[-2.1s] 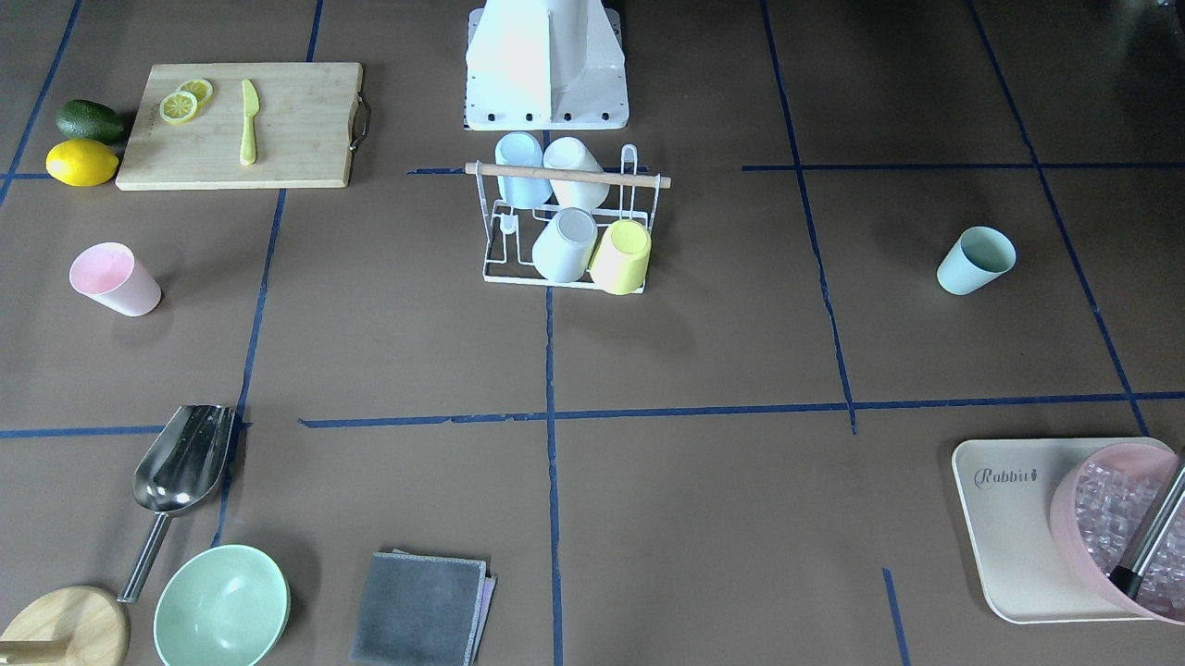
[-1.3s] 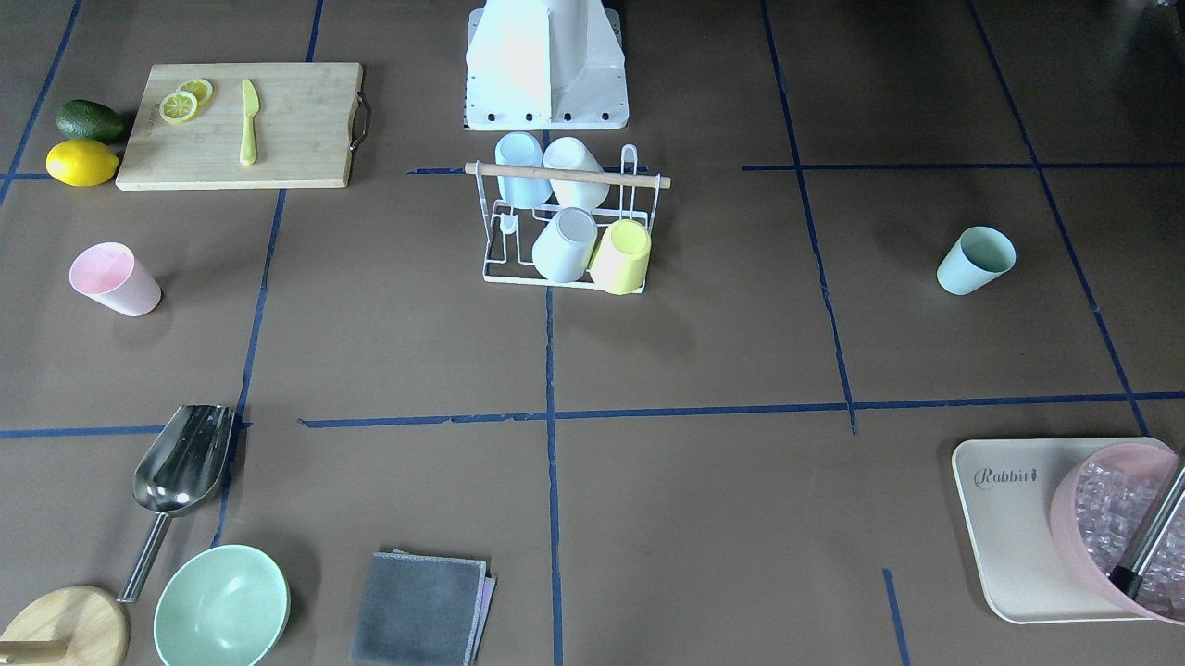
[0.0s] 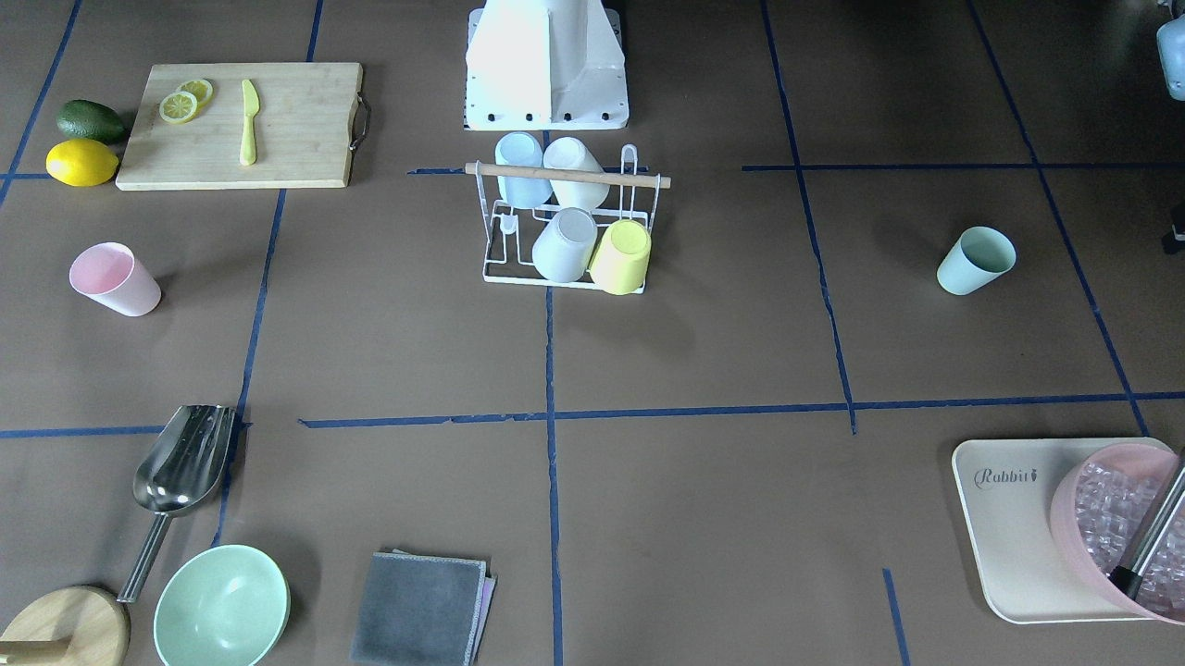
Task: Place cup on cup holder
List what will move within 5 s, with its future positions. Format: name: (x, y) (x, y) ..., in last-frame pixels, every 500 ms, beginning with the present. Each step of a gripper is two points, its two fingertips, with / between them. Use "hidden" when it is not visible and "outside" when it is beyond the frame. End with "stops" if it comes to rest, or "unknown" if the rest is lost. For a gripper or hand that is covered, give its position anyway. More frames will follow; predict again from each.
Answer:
robot's left gripper: outside/(1170, 247) outside/(1121, 267) (1141, 294)/(1063, 284) (1052, 286)/(981, 274) (1030, 279)/(962, 268) (1032, 282)/(966, 275) (1019, 291)/(955, 283) (1010, 281)/(947, 274) (1014, 268)/(952, 261) (1009, 263)/(948, 257) (1005, 261)/(944, 254)
robot's right gripper: outside (45, 312)/outside (100, 302)/(24, 301) (115, 304)/(41, 305) (127, 303)/(55, 304) (140, 294)/(71, 296) (151, 287)/(84, 289) (155, 284)/(88, 286) (158, 288)/(92, 291) (160, 288)/(98, 291) (157, 288)/(110, 290)

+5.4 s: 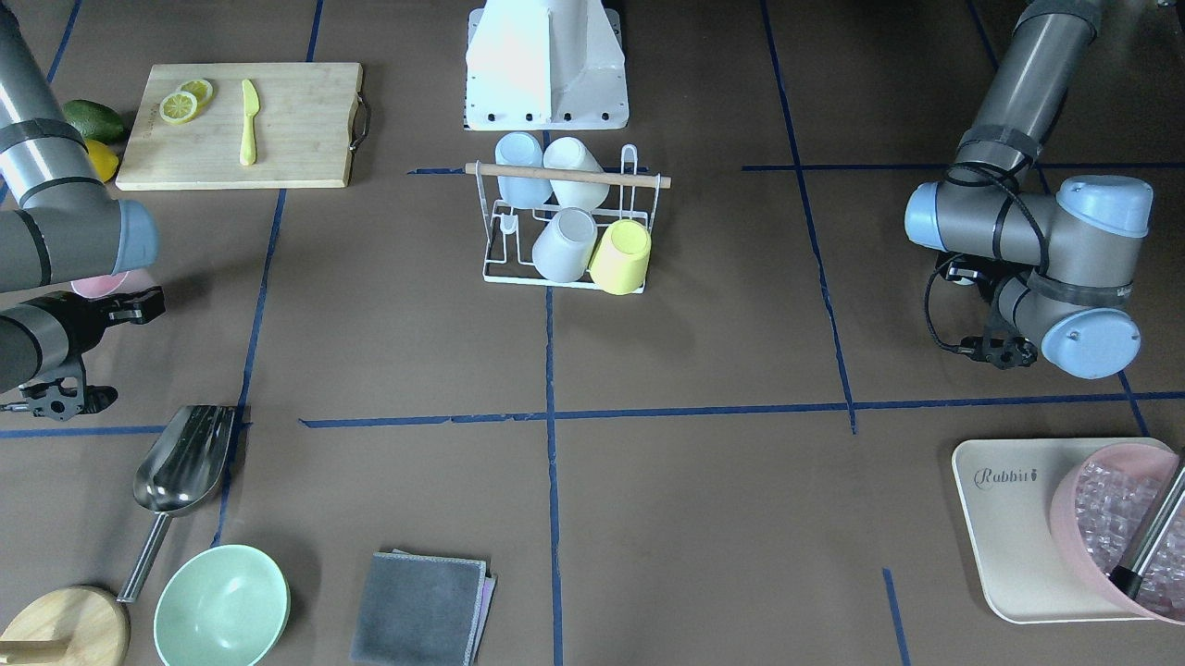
pink cup: (115, 279) (95, 289) (99, 309) (159, 354) (210, 377) (254, 382) (298, 387) (352, 344) (409, 281) (466, 218) (495, 208)
mint green cup: hidden hidden (955, 256) (914, 295) (864, 278) (807, 216) (750, 155) (714, 131) (688, 124) (661, 116) (651, 118)
robot's left gripper: (995, 255)/(949, 250) (989, 252)/(944, 246) (982, 267)/(934, 251) (941, 324)/(893, 291) (881, 344)/(835, 299) (824, 332)/(772, 283) (774, 222)/(721, 173) (680, 129)/(638, 81) (649, 110)/(618, 65) (657, 136)/(631, 99) (645, 135)/(620, 98)
robot's right gripper: (158, 296)/(110, 299) (123, 315)/(71, 322) (145, 319)/(91, 331) (207, 345)/(157, 369) (244, 374)/(201, 414) (268, 393)/(231, 443) (318, 392)/(282, 447) (422, 334)/(390, 390) (476, 257)/(449, 317) (505, 182)/(488, 244) (539, 187)/(529, 241)

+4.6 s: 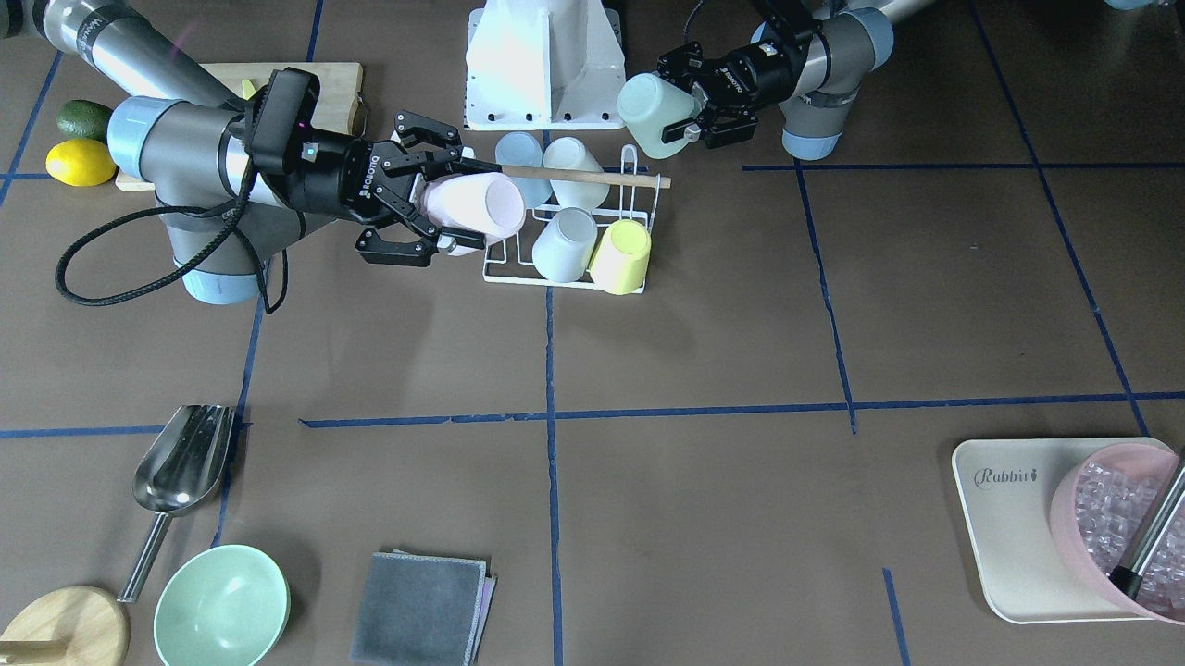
pink cup: (474, 209) (498, 208) (522, 208) (541, 207) (533, 203) (525, 200) (520, 213) (514, 229) (509, 244) stops
mint green cup: (657, 115) (650, 119) (643, 122) (636, 126) (633, 130) (630, 134) (629, 146) (628, 158) (628, 170) stops
robot's left gripper: (658, 138)/(632, 101) (644, 136)/(618, 99) (636, 144)/(612, 107) (635, 150)/(611, 114) (632, 155)/(609, 119) (630, 159)/(606, 123) (632, 162)/(607, 125) (647, 167)/(613, 118) (651, 144)/(615, 93) (676, 164)/(628, 110) (722, 253)/(658, 202)
robot's right gripper: (508, 177)/(492, 239) (546, 190)/(536, 243) (572, 192)/(566, 240) (567, 185)/(563, 232) (559, 184)/(555, 229) (549, 179)/(546, 224) (544, 174)/(541, 220) (535, 166)/(531, 228) (533, 171)/(529, 236) (538, 204)/(524, 277) (516, 286)/(482, 360)

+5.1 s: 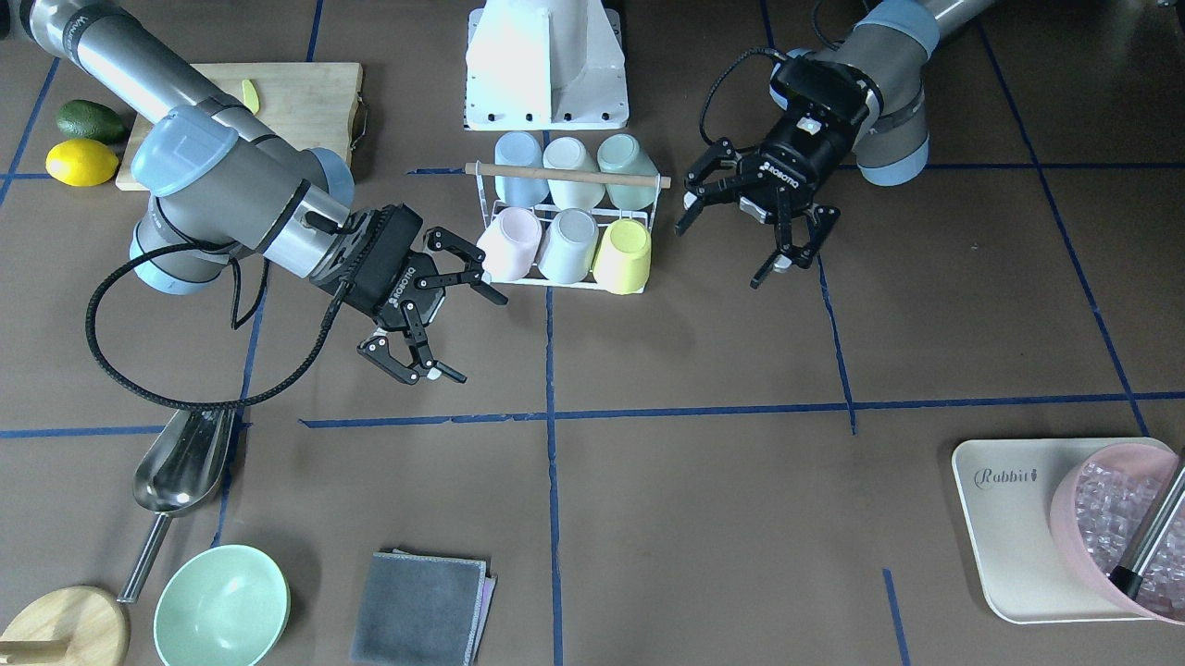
robot's left gripper: (743, 284)/(674, 235) (834, 361)/(756, 320) (873, 342)/(796, 306) (990, 320)/(909, 299) (1110, 302)/(1032, 301) (1174, 278)/(1106, 282) outside outside outside outside outside
robot's right gripper: (508, 307)/(470, 379) (473, 354)/(421, 413) (417, 371)/(354, 414) (372, 357)/(303, 391) (275, 363)/(198, 390) (102, 370)/(18, 378) outside outside outside outside outside

